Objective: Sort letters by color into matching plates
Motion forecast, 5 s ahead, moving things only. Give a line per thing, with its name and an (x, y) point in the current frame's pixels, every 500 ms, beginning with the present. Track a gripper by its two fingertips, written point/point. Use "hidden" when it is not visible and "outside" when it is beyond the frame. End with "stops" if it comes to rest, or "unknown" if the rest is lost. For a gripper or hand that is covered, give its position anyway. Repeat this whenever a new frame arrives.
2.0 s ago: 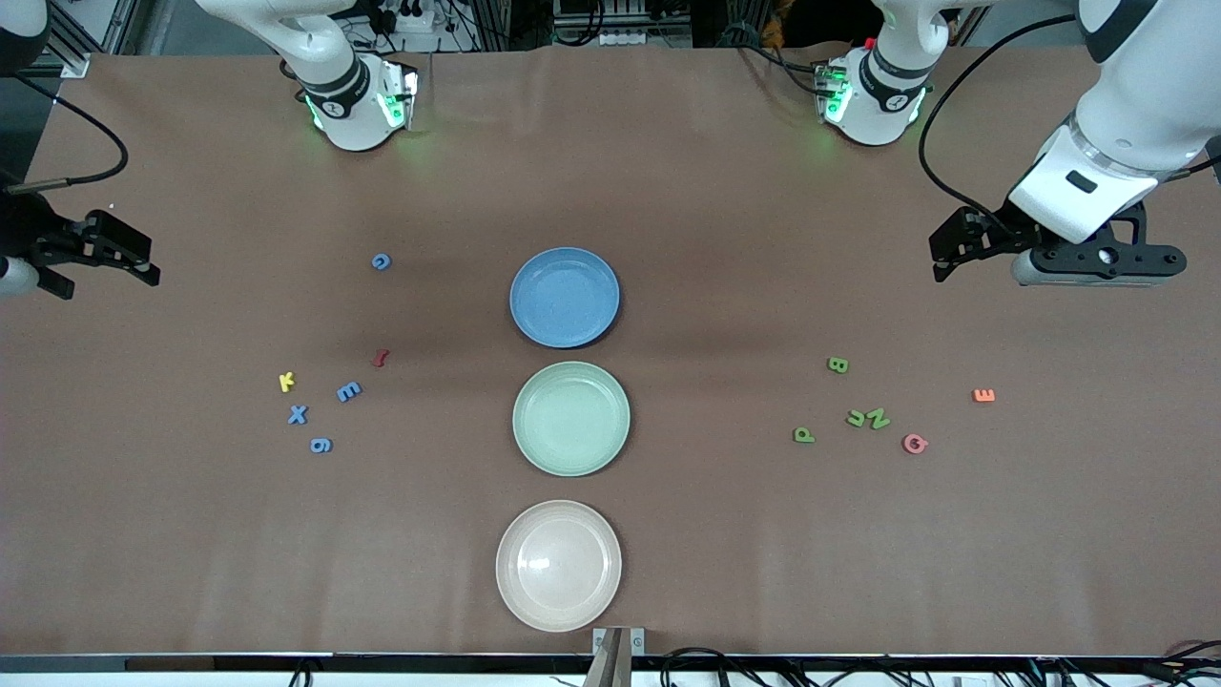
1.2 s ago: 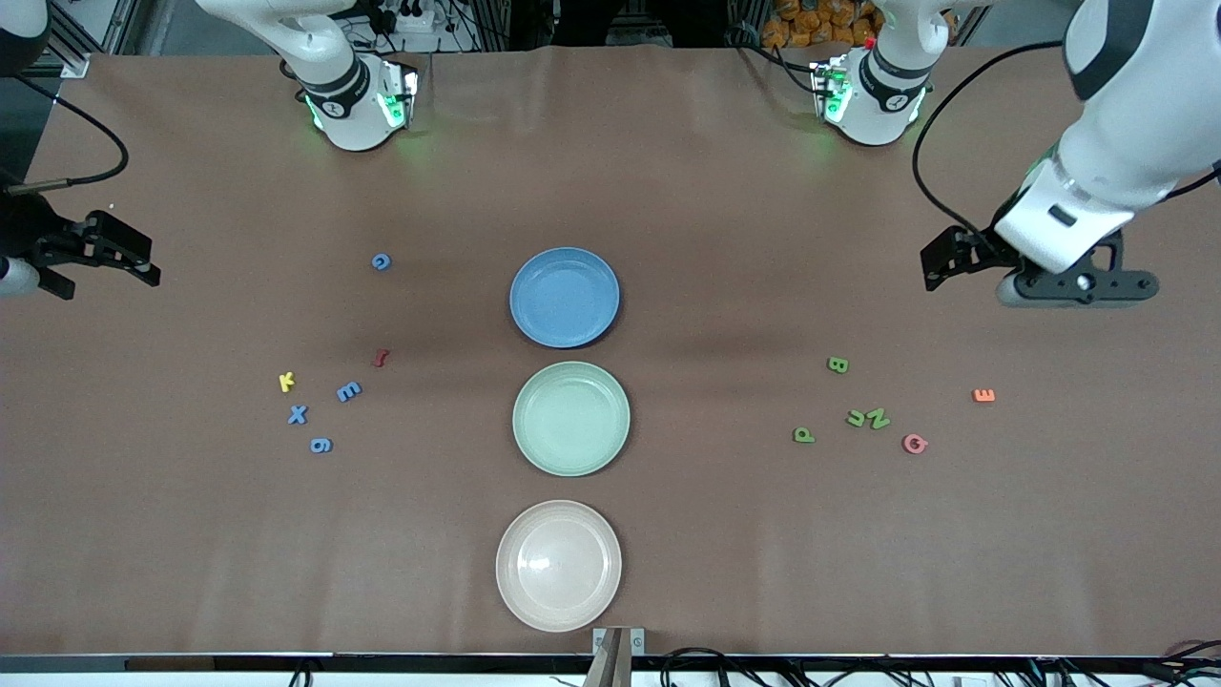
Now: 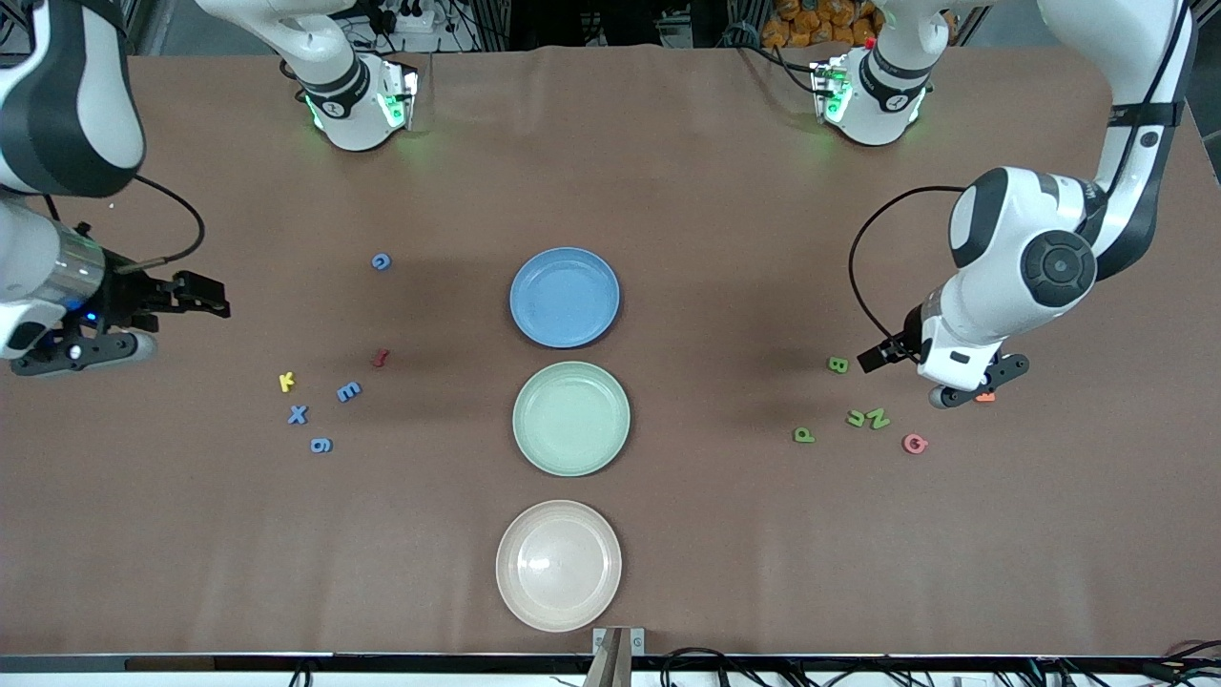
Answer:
robot's left gripper: (867, 364)/(916, 341) (857, 388)/(895, 350) (856, 420)/(875, 371) (839, 446)/(849, 395) (838, 453)/(843, 402) (822, 459)/(825, 408) (807, 471)/(810, 421) (798, 470)/(802, 420) (799, 469)/(803, 419) (804, 470)/(809, 421) (799, 464)/(801, 429)
robot's right gripper: (159, 324)/(225, 310) (194, 353)/(249, 344) (229, 392)/(276, 385) (267, 409)/(306, 403) (277, 410)/(311, 405) (284, 409)/(313, 405) (288, 409)/(312, 406) (297, 411)/(311, 409) (306, 404)/(321, 402) (423, 379)/(437, 380) (510, 334)/(523, 337)

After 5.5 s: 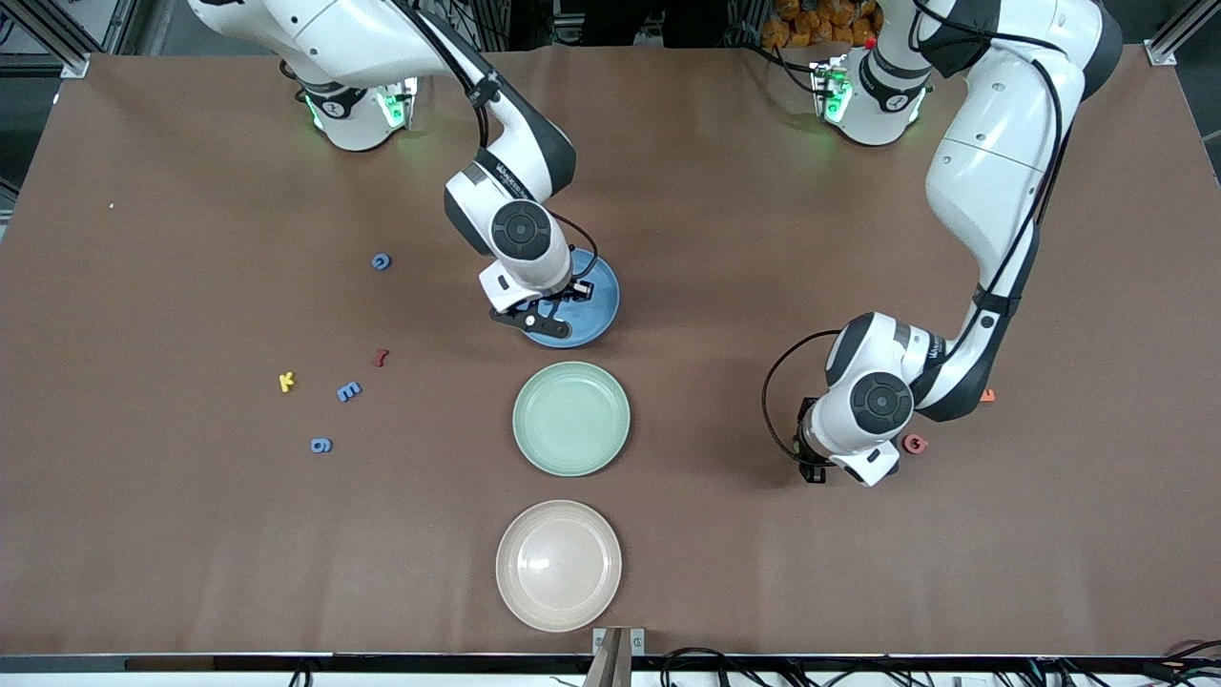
robot's left gripper: (799, 457)/(798, 441) (788, 457)/(789, 441) (712, 437)/(715, 421) (656, 428)/(661, 413) (617, 430)/(622, 416) (594, 430)/(599, 417) (563, 405)/(570, 392) (607, 420)/(629, 380) (790, 481)/(804, 429) (888, 477)/(885, 420) (874, 451)/(867, 397)
robot's right gripper: (550, 291)/(568, 295) (521, 294)/(563, 304) (406, 343)/(451, 348) (328, 382)/(374, 379) (328, 397)/(371, 376) (326, 402)/(360, 379) (335, 401)/(361, 383) (340, 399)/(358, 386) (360, 398)/(379, 385) (452, 368)/(473, 361) (536, 308)/(557, 305)

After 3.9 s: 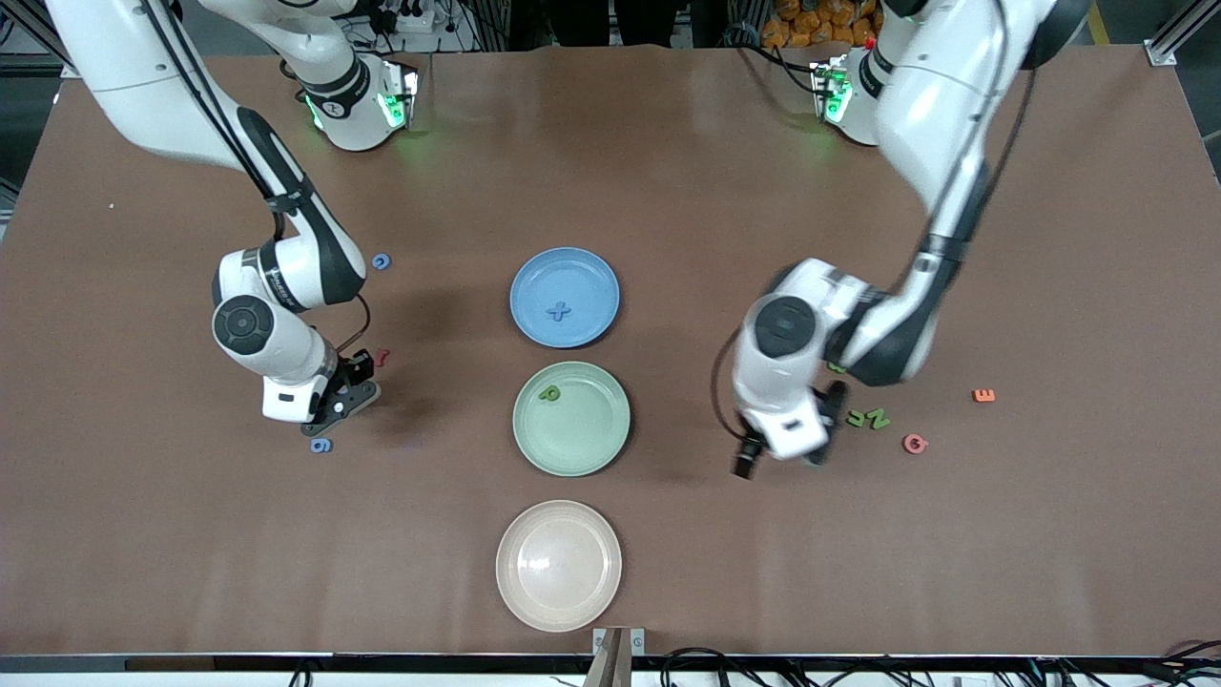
robot's left gripper: (745, 467)/(763, 418) (883, 480)/(881, 422) (877, 458)/(870, 404) (860, 421)/(855, 370) (845, 399)/(846, 350) (834, 399)/(840, 352) (834, 391)/(841, 344) (837, 391)/(843, 345) (836, 392)/(842, 346) (837, 384)/(839, 364) (838, 382)/(839, 368)
robot's right gripper: (346, 399)/(364, 387) (433, 379)/(454, 370) (519, 322)/(541, 318) (543, 293)/(576, 289) (493, 313)/(542, 314) (394, 363)/(445, 367) (309, 404)/(361, 396) (286, 439)/(335, 431) (292, 454)/(334, 448) (297, 453)/(337, 446) (304, 451)/(335, 446)

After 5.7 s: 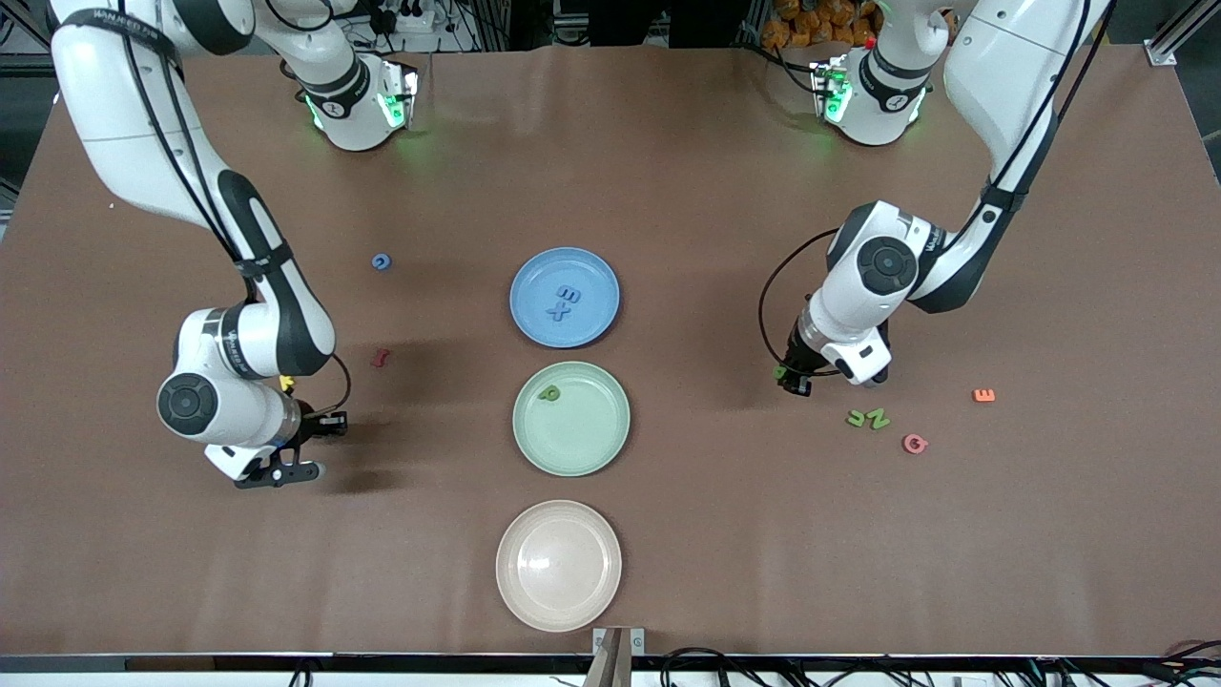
green letter B: (784, 372) (725, 374) (677, 380) (645, 382) (613, 385) (605, 415) stops
robot's left gripper: (783, 384)/(784, 370) (724, 386)/(726, 371) (677, 392)/(678, 377) (612, 368)/(615, 354) (594, 374)/(598, 359) (600, 410)/(607, 374) (638, 433)/(645, 384) (717, 447)/(718, 394) (776, 424)/(792, 375) (802, 389)/(824, 345) (842, 404)/(860, 359)
robot's right gripper: (321, 432)/(340, 429) (403, 376)/(422, 374) (511, 312)/(530, 311) (541, 283)/(565, 284) (501, 273)/(550, 277) (428, 259)/(479, 255) (388, 255)/(438, 246) (372, 264)/(419, 254) (362, 266)/(407, 256) stops

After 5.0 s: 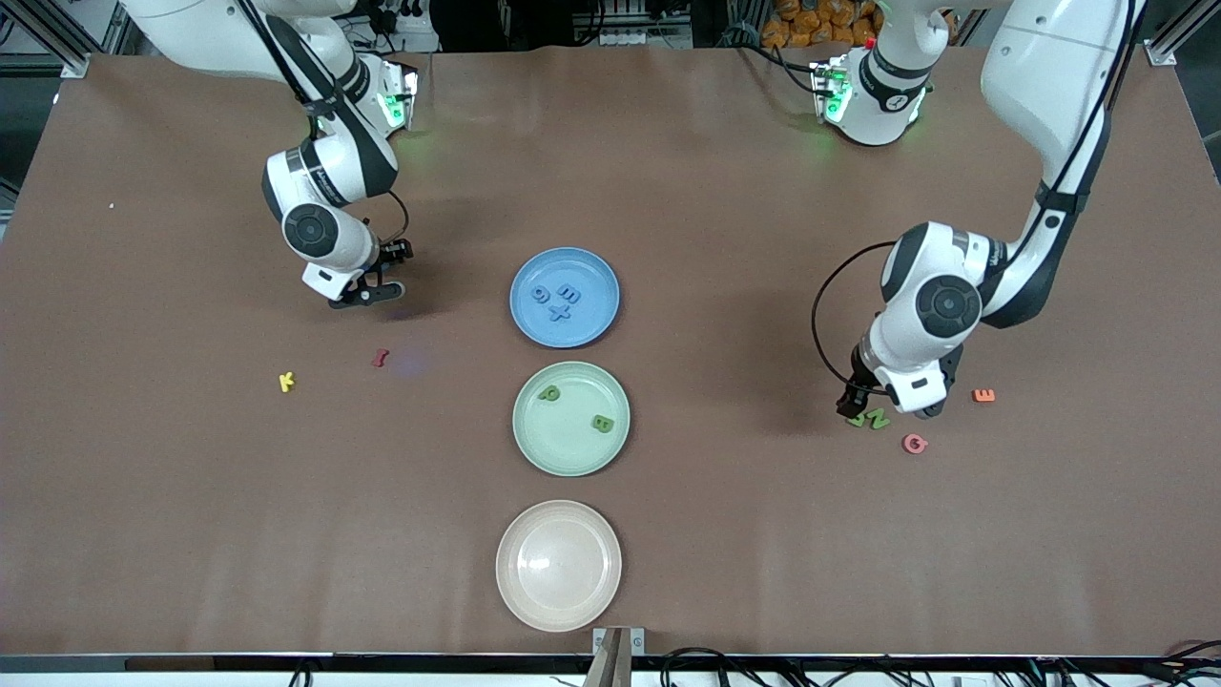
robot's left gripper: (842, 404)/(860, 358) (841, 427)/(858, 383) (849, 433)/(866, 388) (848, 437)/(865, 392) (847, 441)/(863, 397) (849, 438)/(859, 411) (855, 433)/(859, 420) (838, 435)/(842, 422) (786, 432)/(790, 418) (724, 417)/(728, 404) (663, 387)/(668, 373)
robot's right gripper: (363, 263)/(398, 256) (369, 262)/(392, 258) (369, 262)/(389, 258) (368, 262)/(386, 258) (368, 262)/(386, 259) (363, 263)/(380, 260) (360, 263)/(377, 260) (375, 271)/(393, 269) (438, 273)/(456, 271) (495, 270)/(513, 271) (528, 279)/(546, 281)

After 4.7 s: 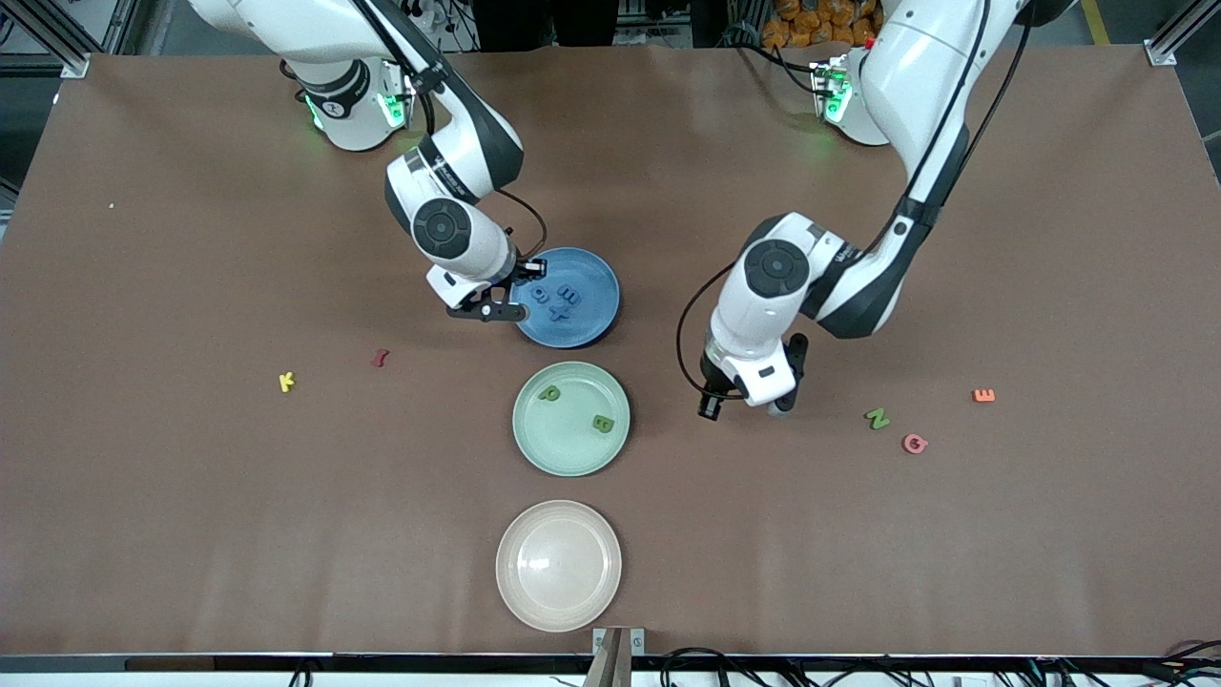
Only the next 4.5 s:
robot's left gripper: (704, 411)/(708, 397) (645, 377)/(649, 363) (615, 368)/(620, 355) (594, 370)/(606, 346) (631, 401)/(648, 354) (779, 446)/(777, 392) (853, 452)/(832, 400) (874, 440)/(852, 393) (910, 444)/(886, 397) (907, 446)/(883, 399)
robot's right gripper: (511, 274)/(529, 275) (535, 282)/(554, 284) (506, 282)/(554, 290) (465, 273)/(518, 283) (370, 260)/(429, 261) (261, 257)/(327, 253) (145, 268)/(216, 262) (98, 268)/(176, 263) (82, 270)/(164, 264) (95, 260)/(175, 252)

